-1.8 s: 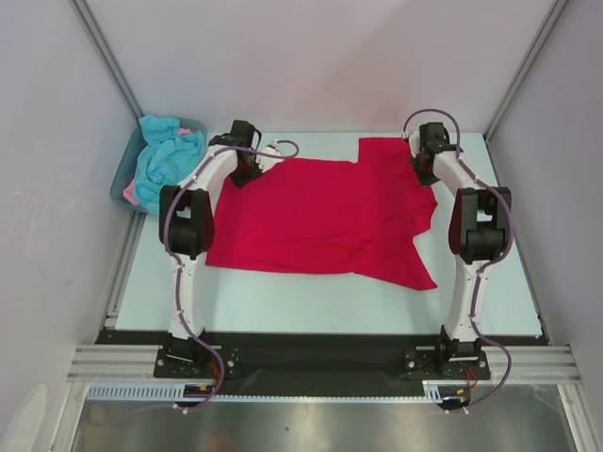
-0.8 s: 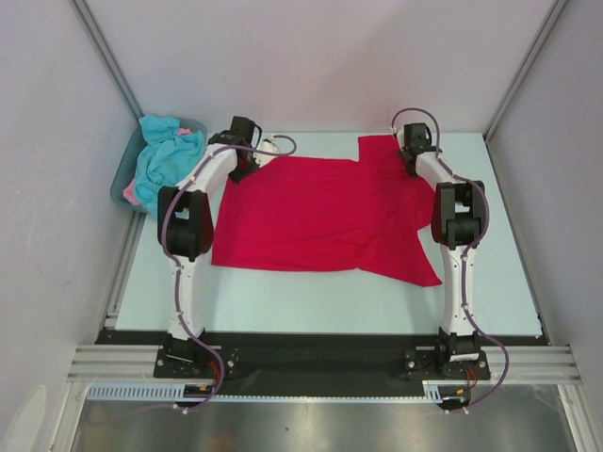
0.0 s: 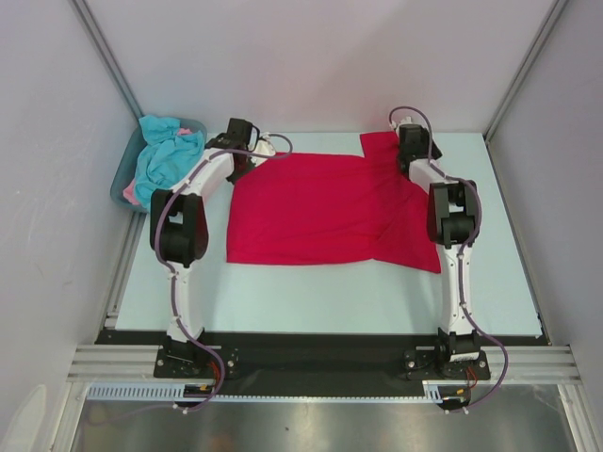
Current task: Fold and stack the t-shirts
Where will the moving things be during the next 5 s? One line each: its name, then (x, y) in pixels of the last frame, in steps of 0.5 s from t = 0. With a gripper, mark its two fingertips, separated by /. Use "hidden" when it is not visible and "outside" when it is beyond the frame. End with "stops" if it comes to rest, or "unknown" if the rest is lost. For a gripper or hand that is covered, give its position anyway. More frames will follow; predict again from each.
robot's left gripper: (229, 175)/(229, 177) (235, 186)/(238, 190) (243, 213)/(245, 219) (245, 214)/(247, 220) (245, 215)/(246, 221) (246, 216)/(248, 221) stops
robot's right gripper: (426, 159)/(439, 152) (420, 163)/(440, 153) (433, 242)/(452, 234) (436, 260)/(454, 252) (435, 274)/(449, 264) (429, 269)/(442, 256) (426, 268)/(432, 261) (425, 259)/(425, 259) (413, 224)/(413, 224) (406, 201)/(407, 200) (405, 204)/(418, 191)

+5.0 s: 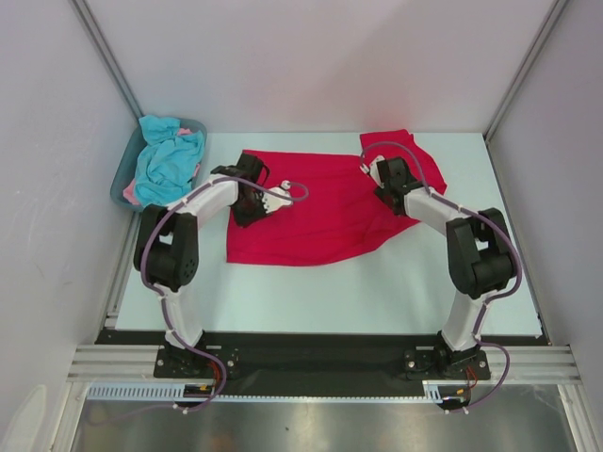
robot's left gripper: (246, 221)/(247, 227) (241, 244)/(241, 248) (236, 260)/(236, 264) (236, 254)/(236, 258) (235, 254)/(235, 258) (237, 247)/(237, 250) (235, 254)/(235, 257) (235, 255)/(235, 255) (241, 232)/(241, 234) (235, 258)/(235, 262) (235, 258)/(235, 259)
robot's right gripper: (406, 204)/(420, 191) (420, 210)/(433, 197) stops

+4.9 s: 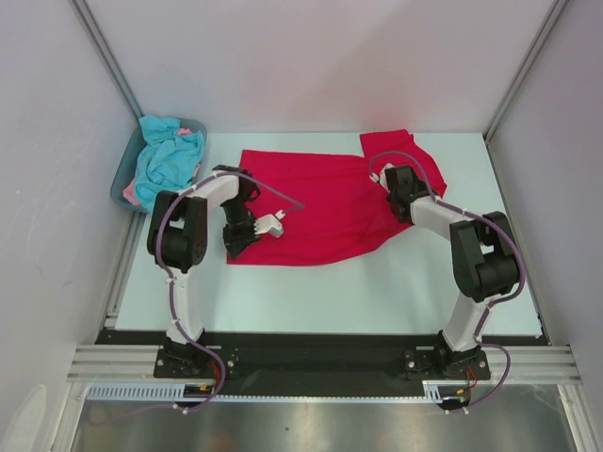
robot's left gripper: (235, 258)/(235, 260) (240, 242)/(240, 242) (236, 252)/(236, 255) (234, 257)/(234, 258) (240, 237)/(240, 237) (235, 242)/(235, 245) (235, 248)/(236, 251) (235, 243)/(236, 246) (235, 245)/(236, 248) (234, 249)/(235, 253) (231, 250)/(234, 259)

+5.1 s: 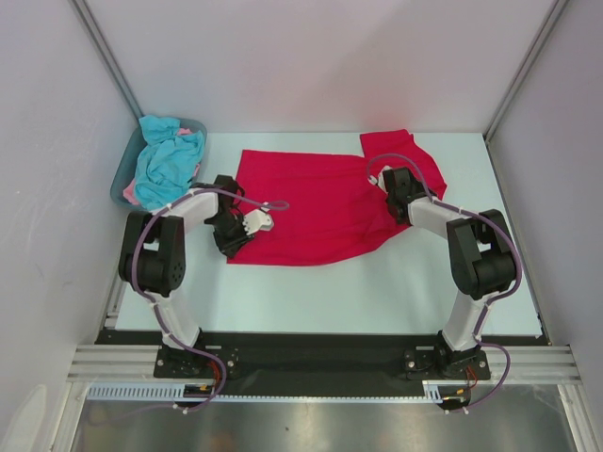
robot's left gripper: (232, 252)/(233, 257) (233, 255)/(233, 255) (234, 238)/(234, 238) (232, 242)/(232, 242) (234, 246)/(234, 246) (233, 245)/(233, 245) (225, 236)/(225, 236) stops
robot's right gripper: (422, 209)/(433, 196) (422, 209)/(433, 196) (422, 209)/(434, 195) (423, 208)/(434, 195) (423, 208)/(435, 194) (424, 208)/(436, 194) (417, 216)/(428, 200) (411, 179)/(423, 169) (393, 171)/(403, 167) (392, 186)/(400, 183) (389, 184)/(398, 181)

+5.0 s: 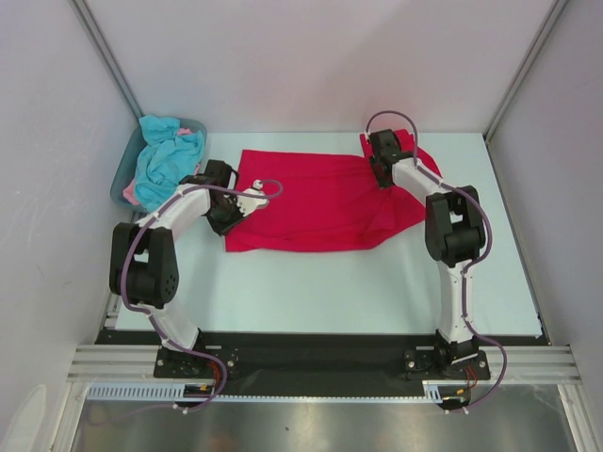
robot's left gripper: (228, 234)/(228, 234) (228, 234)/(228, 234) (229, 234)/(229, 234) (229, 234)/(229, 234) (229, 229)/(229, 229) (231, 224)/(231, 224) stops
robot's right gripper: (388, 184)/(397, 181) (385, 190)/(392, 187) (389, 193)/(392, 192) (391, 187)/(391, 187) (392, 230)/(392, 230) (394, 263)/(404, 253) (404, 261)/(413, 249) (408, 273)/(415, 258) (411, 295)/(415, 279) (411, 284)/(414, 269) (409, 270)/(410, 267)

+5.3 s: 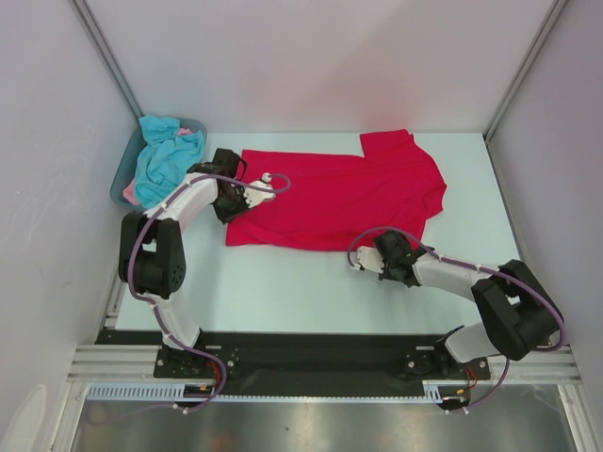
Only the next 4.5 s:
red t-shirt: (339, 200) (339, 194) (337, 188) (337, 190) (338, 194) (340, 208) (342, 218) stops
robot's left gripper: (232, 221)/(232, 221) (231, 213)/(231, 213) (221, 207)/(221, 207) (220, 210)/(220, 210) (220, 239)/(220, 239) (226, 266)/(226, 266) (224, 290)/(224, 290) (220, 288)/(220, 288) (218, 289)/(218, 289) (220, 270)/(220, 270)
robot's right gripper: (410, 267)/(410, 267) (429, 220)/(429, 220) (466, 189)/(466, 189) (448, 195)/(448, 195) (426, 246)/(426, 246) (424, 293)/(424, 293) (425, 306)/(425, 306) (453, 291)/(453, 291) (459, 296)/(459, 296) (446, 270)/(446, 270)

